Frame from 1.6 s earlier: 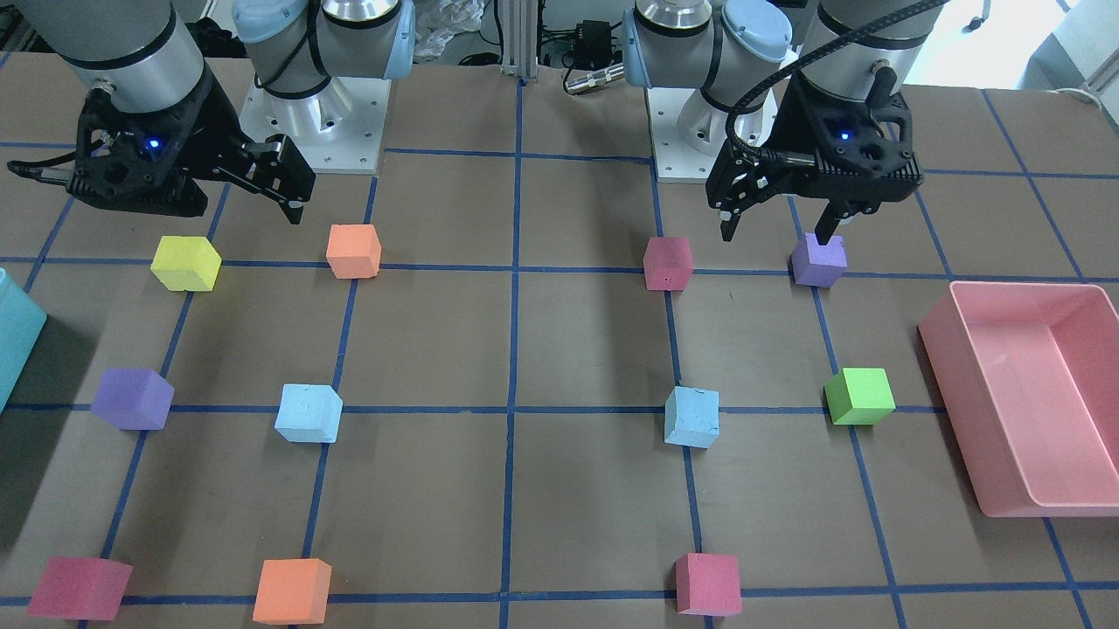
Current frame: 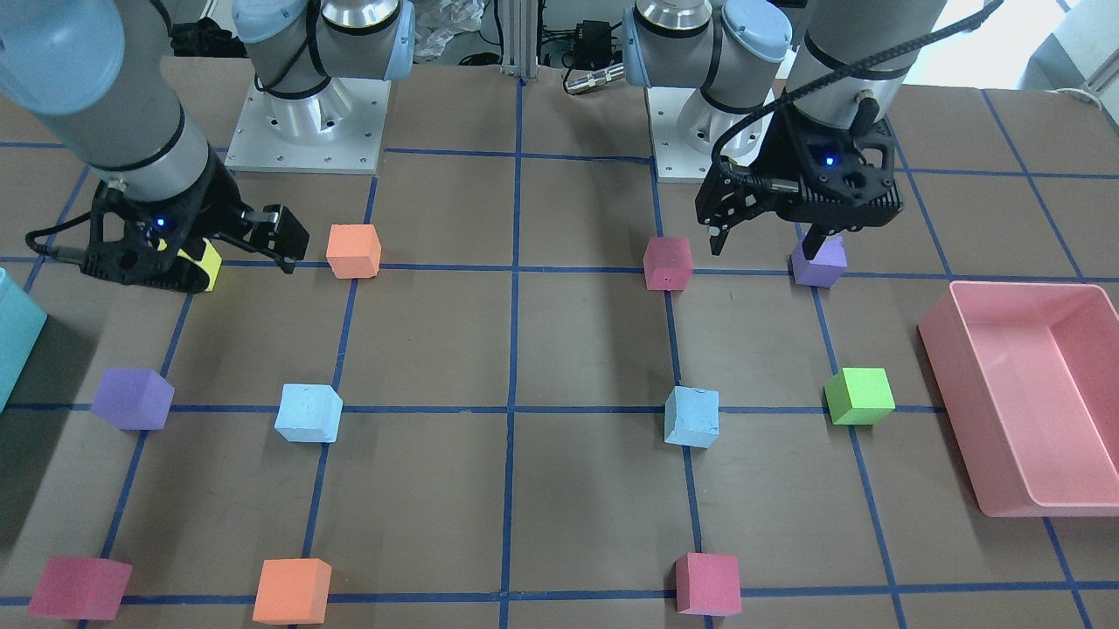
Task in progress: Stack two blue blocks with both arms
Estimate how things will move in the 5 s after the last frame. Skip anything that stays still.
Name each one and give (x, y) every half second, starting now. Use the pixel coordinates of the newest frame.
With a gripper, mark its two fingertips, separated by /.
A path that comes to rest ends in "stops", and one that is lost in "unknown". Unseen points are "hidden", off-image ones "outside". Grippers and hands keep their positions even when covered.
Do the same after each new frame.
light blue block: (310, 412) (310, 412) (312, 414) (315, 417) (331, 448) (355, 497) (448, 551) (491, 562) (500, 560) stops
light blue block: (691, 416) (691, 416) (691, 416) (691, 416) (691, 416) (691, 416) (691, 416) (691, 418) (693, 428) (691, 436) (685, 440)
robot's left gripper: (798, 255)/(714, 250) (780, 315)/(701, 310) (745, 377)/(673, 372) (714, 404)/(648, 398) (713, 409)/(648, 403) (729, 411)/(664, 406) (726, 411)/(663, 406) (721, 415)/(667, 410) (714, 421)/(677, 418) (714, 431)/(679, 428) (706, 433)/(670, 429)
robot's right gripper: (289, 263)/(205, 252) (295, 364)/(217, 355) (320, 400)/(250, 398) (339, 402)/(277, 401) (336, 424)/(297, 423) (365, 475)/(322, 472) (473, 535)/(434, 531) (520, 542)/(481, 538) (529, 538)/(483, 535) (538, 530)/(466, 527) (476, 475)/(396, 468)

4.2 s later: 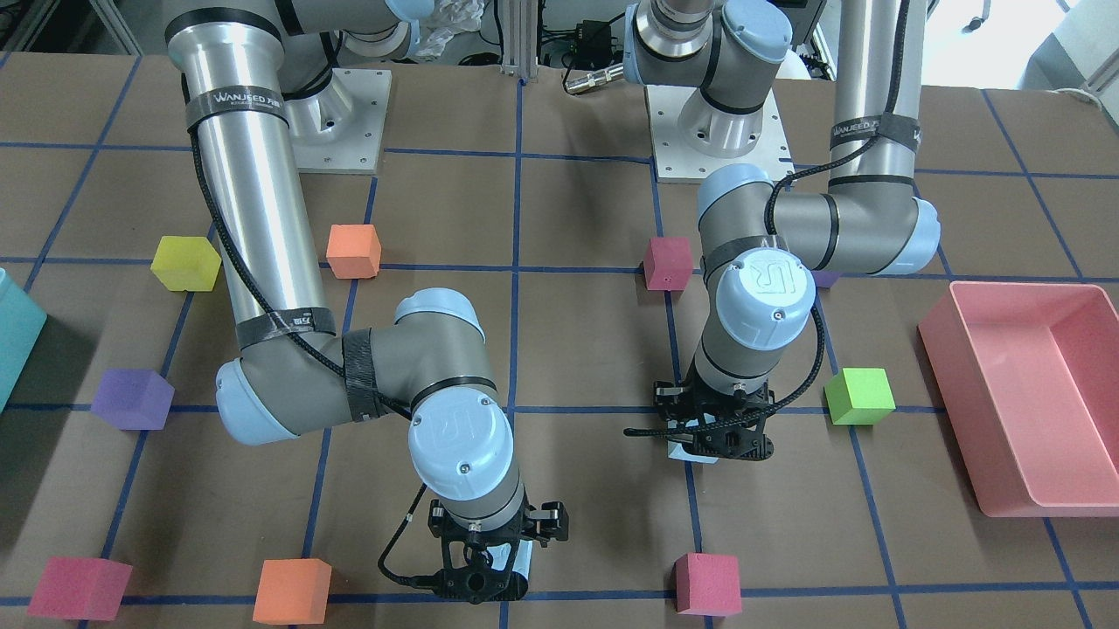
light blue block: (694, 433) (688, 437) (672, 446) (626, 469) (548, 523) (505, 549) stops
robot's left gripper: (713, 427)/(679, 424) (711, 432)/(675, 429) (702, 434)/(666, 430) (651, 457)/(613, 453) (594, 506)/(553, 503) (534, 541)/(492, 538) (526, 542)/(485, 539) (524, 540)/(484, 537) (541, 537)/(465, 531) (592, 489)/(503, 483) (737, 342)/(638, 331)
robot's right gripper: (536, 536)/(474, 534) (524, 509)/(449, 505) (419, 434)/(335, 426) (348, 308)/(264, 302) (315, 263)/(229, 255) (315, 237)/(228, 229) (316, 234)/(229, 229) (325, 234)/(238, 231) (325, 233)/(238, 229) (326, 224)/(241, 221) (323, 224)/(237, 220)

